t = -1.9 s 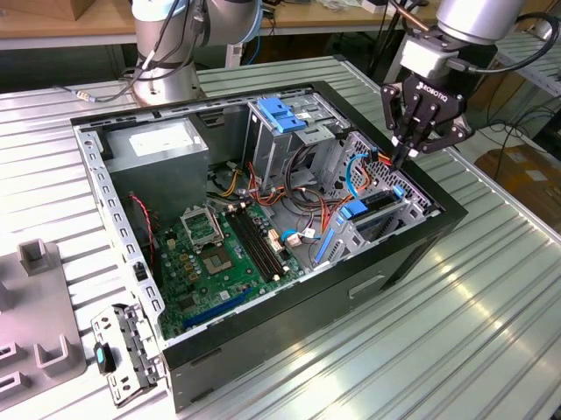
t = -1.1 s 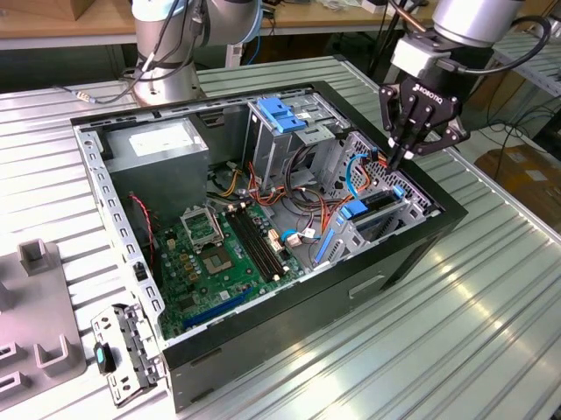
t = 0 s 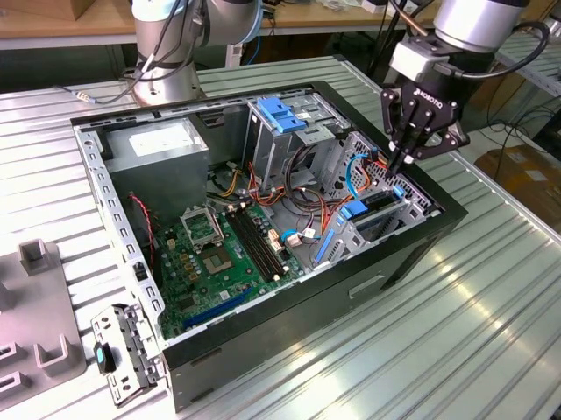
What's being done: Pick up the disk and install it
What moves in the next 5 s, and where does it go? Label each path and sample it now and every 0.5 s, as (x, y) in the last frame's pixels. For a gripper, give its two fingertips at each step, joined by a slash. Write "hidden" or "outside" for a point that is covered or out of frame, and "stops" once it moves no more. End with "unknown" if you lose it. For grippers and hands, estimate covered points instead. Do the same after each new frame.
gripper: (396, 166)/(399, 169) (394, 168)/(397, 171) (394, 172)/(397, 175) (391, 175)/(395, 178) (391, 180)/(394, 183) (389, 183)/(392, 186) stops

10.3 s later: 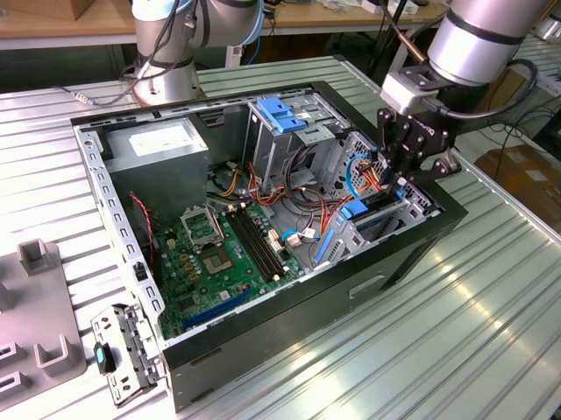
gripper: (390, 180)/(395, 186) (393, 178)/(397, 182) (395, 180)/(395, 180) (395, 180)/(395, 180) (395, 180)/(395, 180) (391, 181)/(391, 182) (388, 182)/(388, 182) (389, 180)/(390, 180) (395, 169)/(395, 169) (395, 163)/(395, 163) (389, 158)/(390, 158)

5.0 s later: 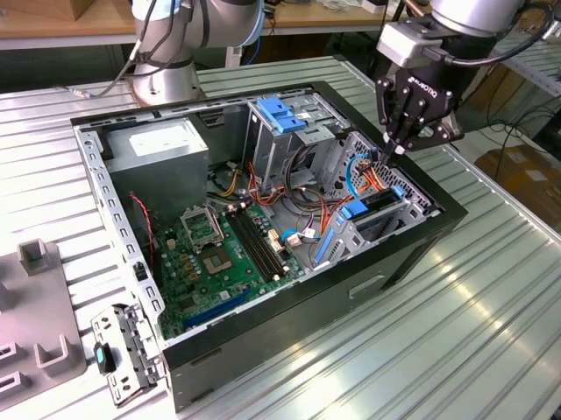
gripper: (389, 158)/(390, 158) (382, 151)/(383, 152) (384, 150)/(385, 150) (384, 147)/(384, 147) (381, 147)/(381, 147) (374, 145)/(379, 149) (371, 145)/(378, 150) (372, 149)/(379, 154) (373, 153)/(379, 157) (376, 156)/(379, 158) (376, 157)/(381, 160)

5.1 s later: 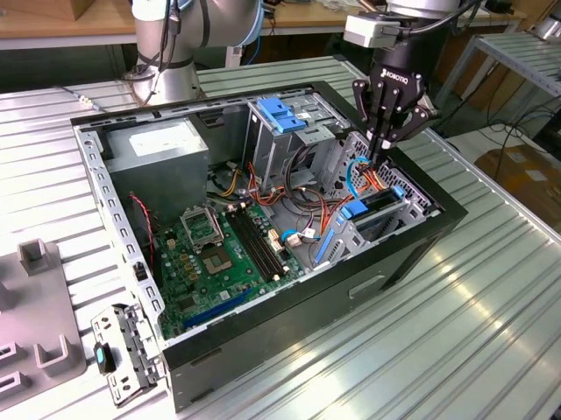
gripper: (377, 158)/(380, 160) (380, 161)/(383, 163) (383, 166)/(386, 169) (388, 173)/(391, 176) (387, 175)/(390, 177) (386, 177)/(389, 179) stops

